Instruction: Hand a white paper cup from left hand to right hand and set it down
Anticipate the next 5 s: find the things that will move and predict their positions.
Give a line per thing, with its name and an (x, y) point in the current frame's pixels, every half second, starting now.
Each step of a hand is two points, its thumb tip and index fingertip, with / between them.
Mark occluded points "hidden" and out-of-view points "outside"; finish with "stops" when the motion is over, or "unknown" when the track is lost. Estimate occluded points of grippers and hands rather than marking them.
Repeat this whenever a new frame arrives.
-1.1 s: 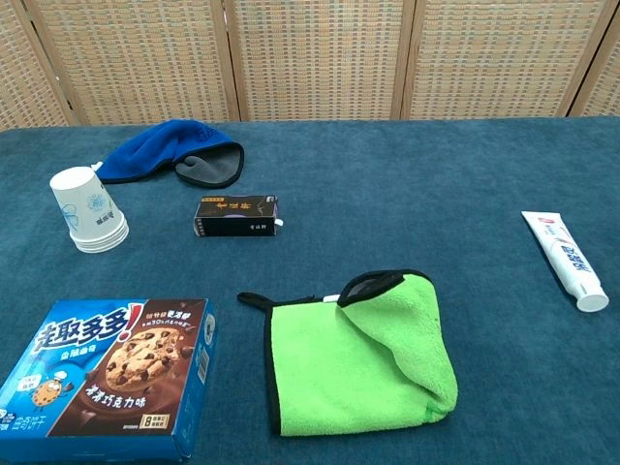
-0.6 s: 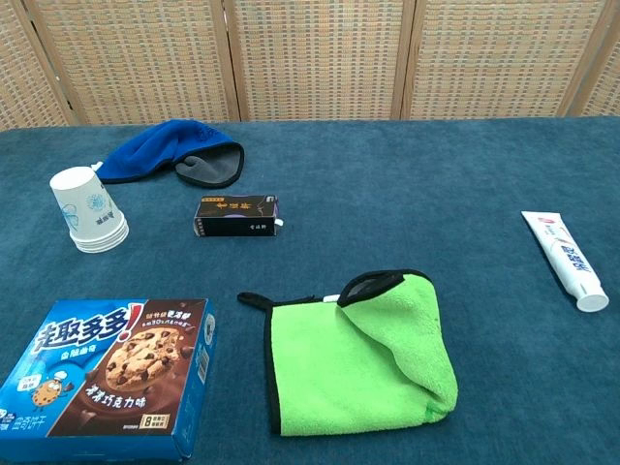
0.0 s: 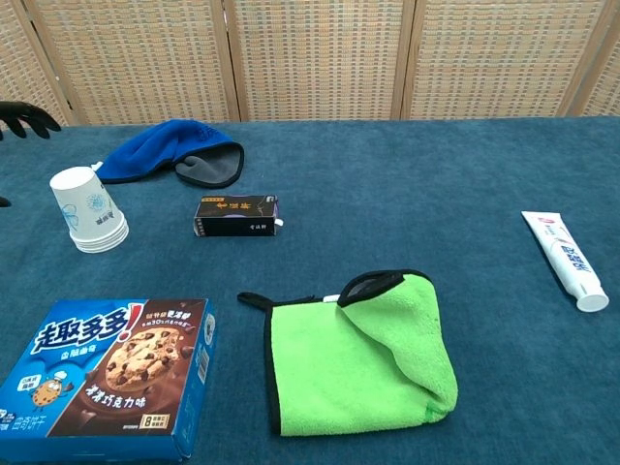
white paper cup with blue flowers: (87, 205) (90, 204) (92, 197) (118, 132) (212, 92) (325, 111) (368, 118) (375, 120) stops
stack of white paper cups with fern print: (90, 213) (93, 212) (95, 203) (129, 138) (229, 94) (342, 113) (385, 121) (391, 123) (391, 127) (390, 125) (389, 121)
left robot hand: (10, 203)/(59, 129) (69, 213)/(109, 154) (77, 210)/(101, 165) (108, 148)/(115, 106) (203, 99)/(200, 81) (319, 114)/(314, 97) (363, 119)/(357, 101) (371, 121)/(363, 104) (371, 126)/(363, 108) (370, 128)/(362, 111) (368, 129)/(359, 113)
right robot hand: outside outside outside outside outside (586, 138)/(525, 37) (488, 135)/(439, 61) (440, 142)/(397, 91) (432, 126)/(403, 91) (423, 110)/(407, 91) (418, 106)/(408, 96)

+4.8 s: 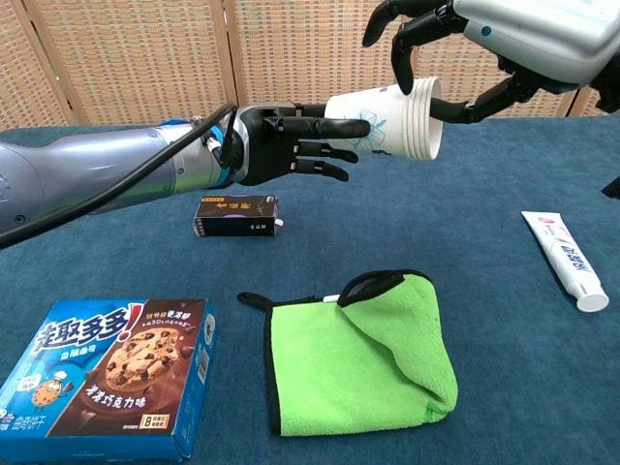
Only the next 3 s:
white paper cup with blue flowers: (373, 121) (371, 124) (340, 117) (211, 90) (101, 119) (66, 181) (90, 215)
stack of white paper cups with fern print: (389, 120) (388, 123) (439, 122) (517, 146) (543, 203) (521, 240) (497, 242)
left robot hand: (369, 128)/(360, 111) (367, 132)/(358, 115) (333, 123)/(325, 107) (202, 98)/(198, 71) (92, 134)/(102, 93) (55, 193)/(73, 153) (65, 223)/(102, 146)
right robot hand: (418, 105)/(407, 93) (417, 108)/(410, 100) (455, 93)/(447, 86) (531, 115)/(521, 111) (541, 179)/(534, 180) (512, 219)/(508, 221) (519, 230)/(431, 214)

